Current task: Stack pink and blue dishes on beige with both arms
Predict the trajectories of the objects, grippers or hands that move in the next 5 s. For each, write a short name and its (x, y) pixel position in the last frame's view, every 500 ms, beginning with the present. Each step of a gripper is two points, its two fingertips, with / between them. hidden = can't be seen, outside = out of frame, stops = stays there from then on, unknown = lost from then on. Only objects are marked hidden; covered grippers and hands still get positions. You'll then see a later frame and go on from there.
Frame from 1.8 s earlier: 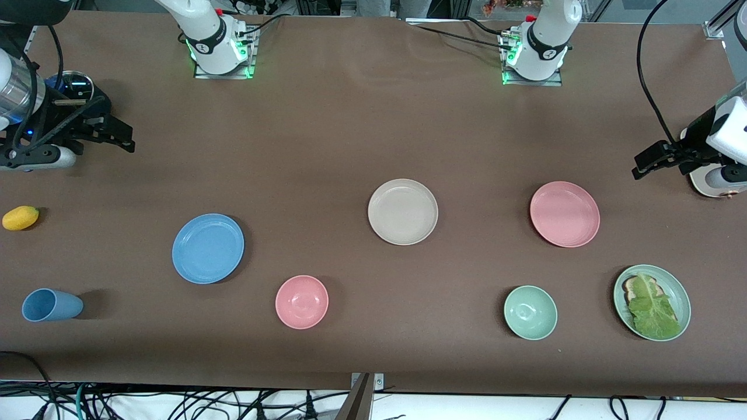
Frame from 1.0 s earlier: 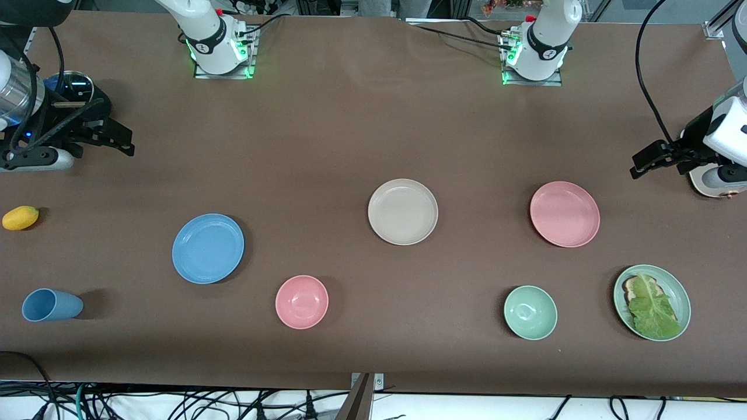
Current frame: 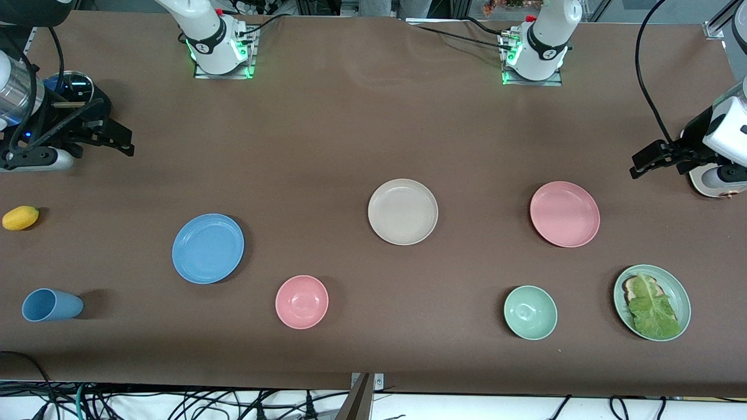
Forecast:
robot's left gripper: (633, 174)/(676, 170) (633, 174)/(676, 170) (633, 174)/(676, 170) (632, 173)/(676, 170) (632, 174)/(675, 170) (630, 172)/(674, 169) (623, 170)/(665, 166) (600, 191)/(638, 188) (608, 215)/(642, 213) (600, 222)/(631, 222) (584, 218)/(612, 218)
robot's right gripper: (82, 154)/(130, 152) (82, 154)/(130, 152) (82, 154)/(130, 152) (82, 154)/(130, 152) (82, 154)/(129, 152) (81, 154)/(129, 152) (81, 154)/(128, 153) (89, 163)/(135, 162) (105, 199)/(147, 195) (123, 230)/(160, 227) (137, 254)/(170, 251)

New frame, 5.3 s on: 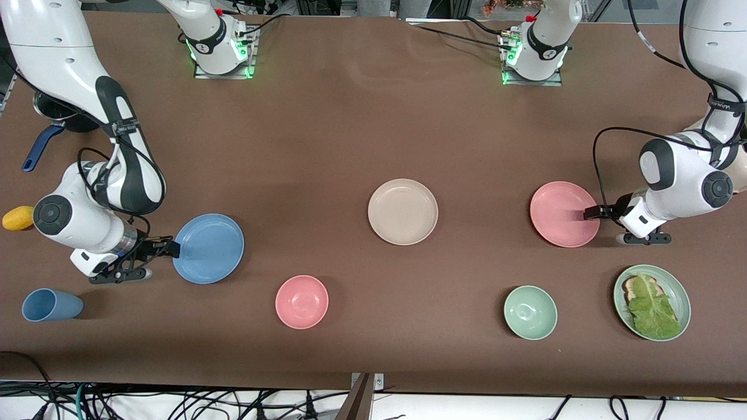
pink plate: (565, 213) (566, 217) (554, 217) (497, 210) (440, 203) (399, 201) (403, 211) stops
blue plate: (208, 249) (208, 249) (209, 249) (210, 254) (212, 260) (223, 253) (255, 252) (299, 242) (365, 220) (398, 207) (401, 208)
robot's left gripper: (585, 217)/(612, 217) (592, 217)/(598, 217) (586, 218)/(588, 218) (559, 207)/(561, 207) (474, 200)/(476, 200) (431, 199)/(433, 199) (432, 206)/(446, 207) (456, 227)/(487, 226) (517, 239)/(547, 238) (574, 237)/(606, 237) (619, 198)/(658, 199)
robot's right gripper: (145, 259)/(175, 255) (156, 262)/(179, 260) (172, 261)/(178, 261) (174, 262)/(175, 262) (171, 264)/(172, 264) (179, 259)/(180, 258) (211, 253)/(213, 253) (251, 242)/(253, 243) (333, 205)/(335, 205) (365, 194)/(367, 195) (370, 194)/(371, 194)

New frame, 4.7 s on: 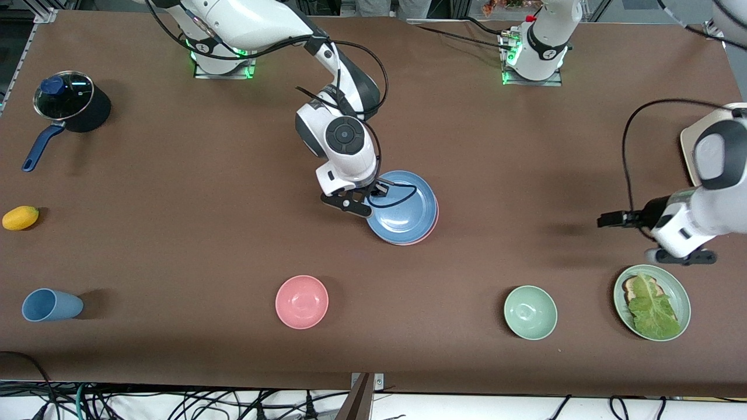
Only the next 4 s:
robot's left gripper: (599, 222)/(634, 223) (625, 183)/(666, 183) (638, 167)/(683, 167) (637, 167)/(682, 167) (634, 167)/(679, 168) stops
robot's right gripper: (366, 194)/(367, 194) (369, 194)/(372, 195) (320, 205)/(346, 215) (224, 213)/(264, 221) (149, 175)/(192, 181) (115, 139)/(159, 141) (107, 141)/(150, 145) (94, 144)/(139, 146) (94, 144)/(139, 146)

